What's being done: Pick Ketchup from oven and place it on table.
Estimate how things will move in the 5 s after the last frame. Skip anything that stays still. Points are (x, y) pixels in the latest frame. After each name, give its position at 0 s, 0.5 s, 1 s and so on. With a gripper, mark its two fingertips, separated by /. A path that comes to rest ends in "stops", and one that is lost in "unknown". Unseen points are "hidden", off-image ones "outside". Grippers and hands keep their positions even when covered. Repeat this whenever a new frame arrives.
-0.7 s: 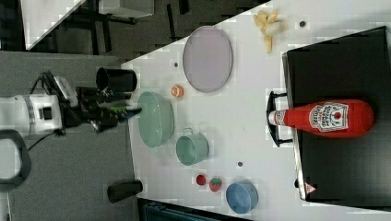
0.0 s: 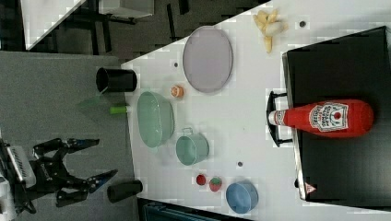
red ketchup bottle: (326, 118) (326, 118) (326, 118) (325, 118) (322, 116) (319, 114) (310, 108) (295, 103) (229, 110) (164, 118) (167, 124)
black two-finger gripper: (99, 141)/(117, 171) (183, 122)/(199, 160) (257, 110)/(266, 153) (314, 108)/(313, 152) (324, 101)/(325, 143) (324, 93)/(327, 131) (318, 86)/(319, 126) (304, 81)/(304, 121) (235, 91)/(240, 121) (165, 102)/(177, 121) (166, 110)/(178, 125)

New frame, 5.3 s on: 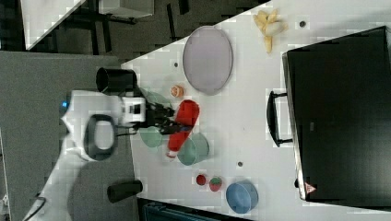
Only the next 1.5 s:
red ketchup bottle: (183, 127) (226, 121) (246, 120) (248, 121)
black two-finger gripper: (181, 114)/(193, 128) (220, 116)/(230, 134) (218, 113)/(227, 132) (192, 107)/(204, 126)

